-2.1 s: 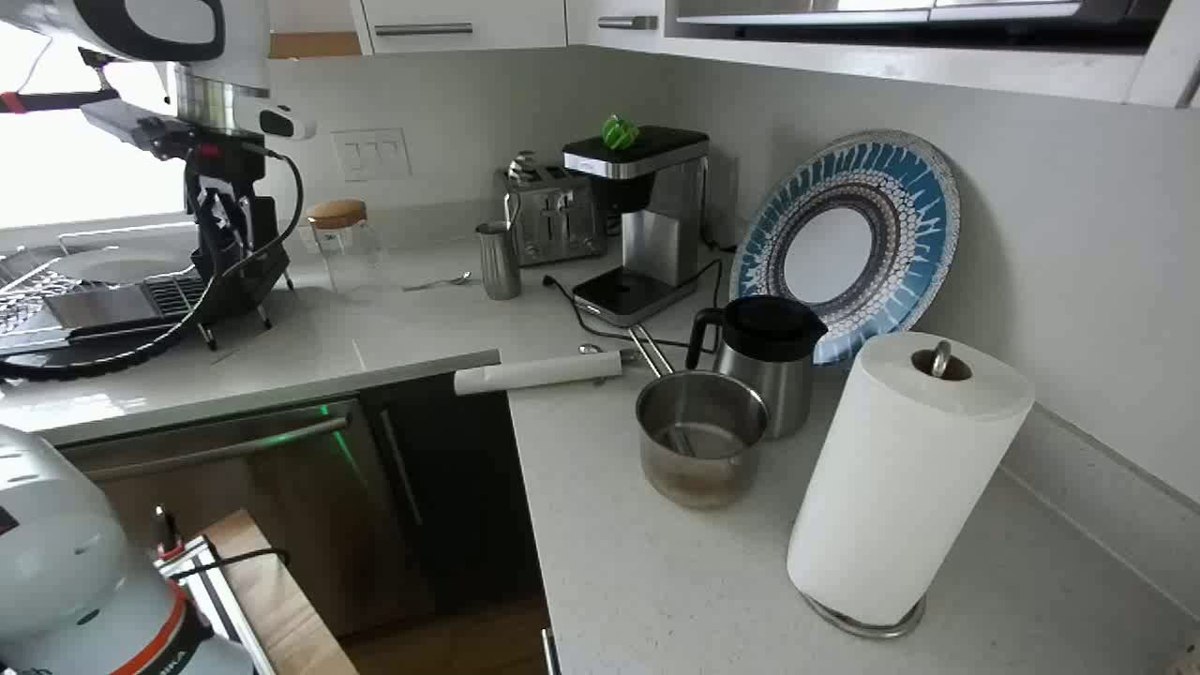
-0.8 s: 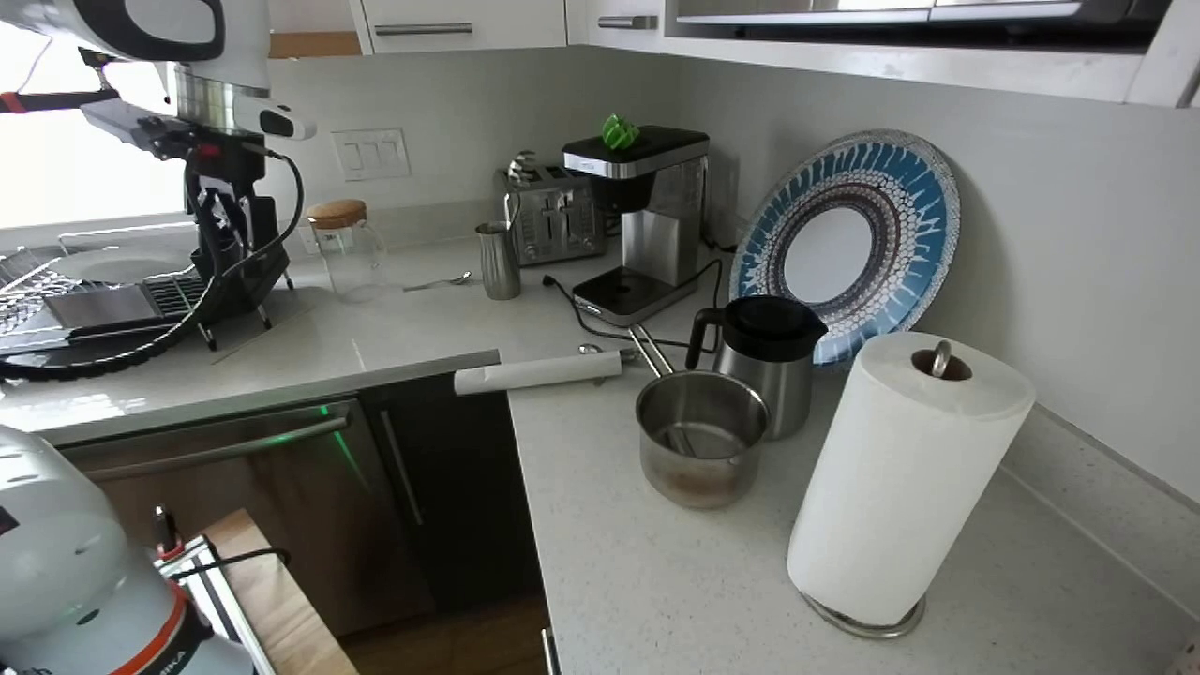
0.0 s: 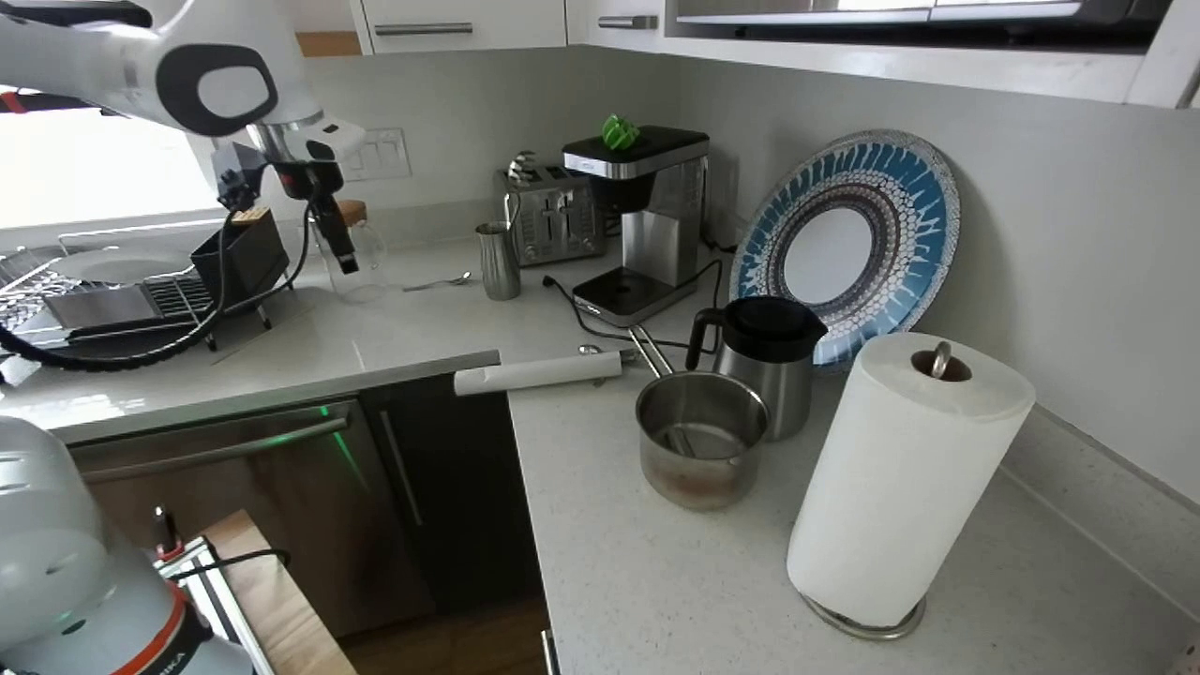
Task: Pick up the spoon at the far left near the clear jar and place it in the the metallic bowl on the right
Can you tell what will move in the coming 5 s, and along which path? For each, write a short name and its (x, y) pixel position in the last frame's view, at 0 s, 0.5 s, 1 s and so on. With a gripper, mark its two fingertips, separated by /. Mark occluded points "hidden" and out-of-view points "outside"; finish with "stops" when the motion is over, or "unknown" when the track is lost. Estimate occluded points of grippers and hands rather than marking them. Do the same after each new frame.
gripper: (354, 271)/(341, 246) (382, 275)/(371, 250) (382, 275)/(372, 249) (420, 281)/(416, 255) (438, 292)/(433, 269) (435, 291)/(430, 269) (438, 272)/(433, 248) (435, 275)/(432, 253) (438, 279)/(434, 260) (448, 286)/(446, 271) (443, 290)/(442, 280)

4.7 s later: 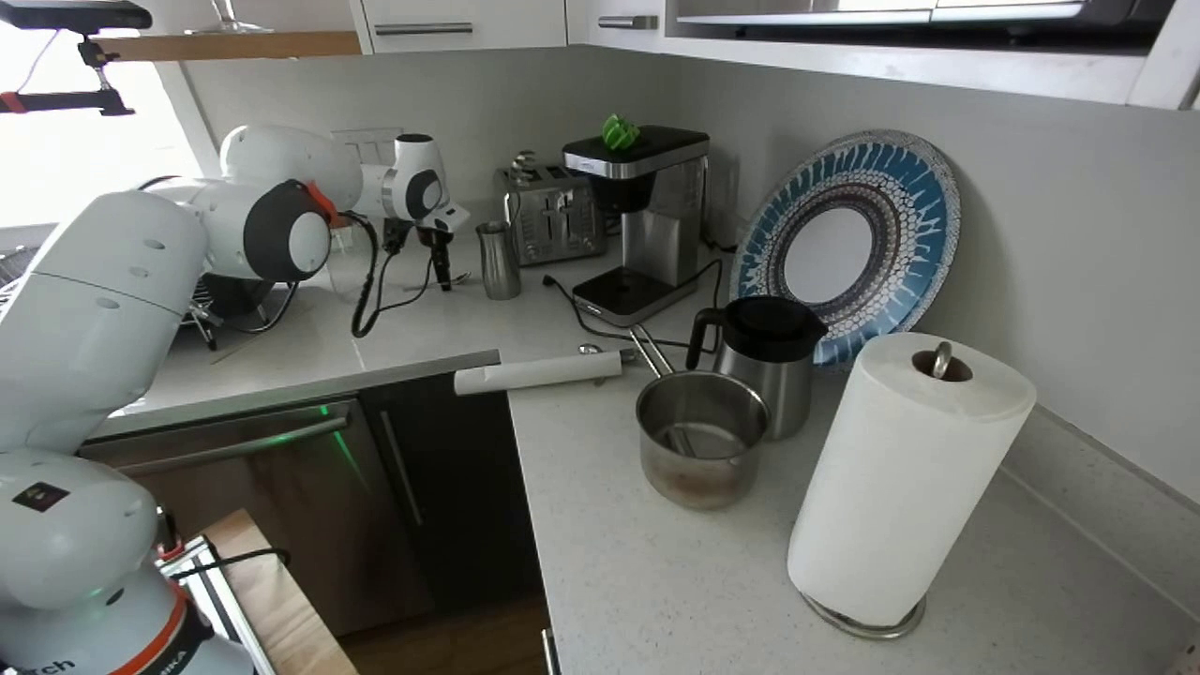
metal spoon: (441, 283) (439, 286) (438, 281) (438, 272) (431, 273) (426, 278) (427, 267) (475, 260) (490, 266) (498, 269) (561, 263)
gripper: (449, 289)/(447, 275) (439, 290)/(439, 286) (441, 286)/(441, 284) (440, 274)/(440, 273) (437, 272)/(437, 270) (426, 281)/(427, 280) (429, 269)/(430, 268) (473, 263)/(474, 261) (495, 273)/(499, 271) (486, 271)/(490, 270) (560, 270)/(563, 267)

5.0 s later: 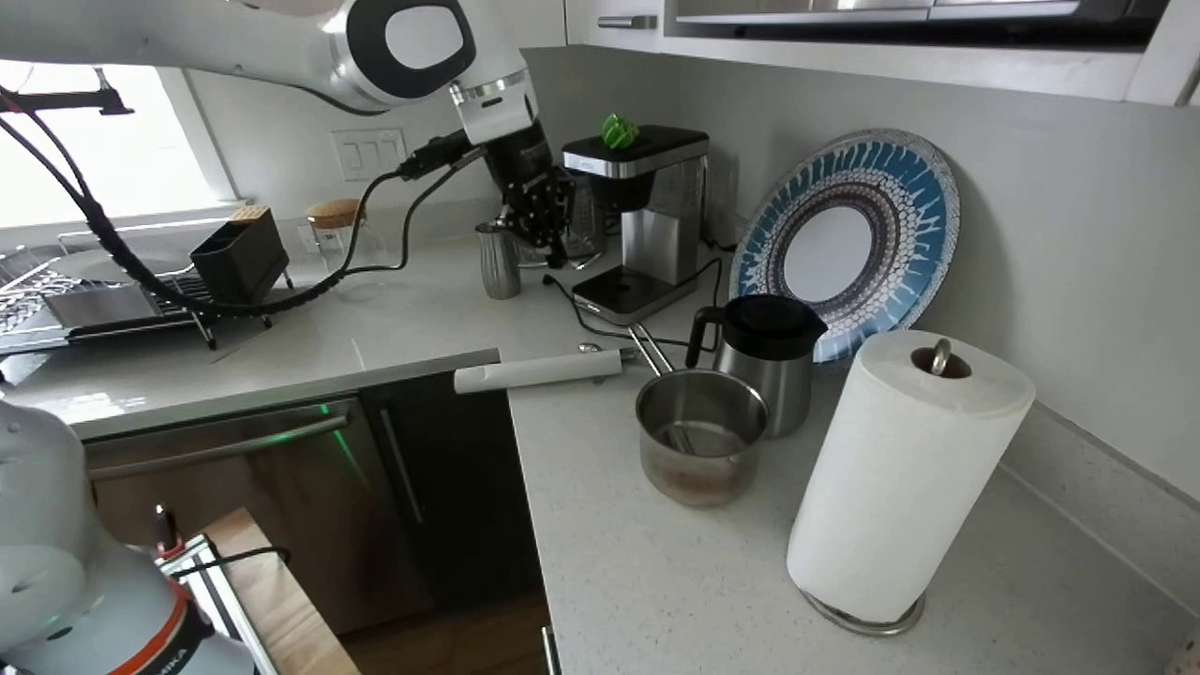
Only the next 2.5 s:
metal spoon: (561, 263) (587, 288) (623, 336) (645, 358) (667, 396) (681, 426)
gripper: (560, 270)/(563, 267) (581, 286)/(584, 283) (618, 342)/(622, 339) (643, 361)/(646, 357) (668, 390)/(671, 387) (668, 397)/(684, 379)

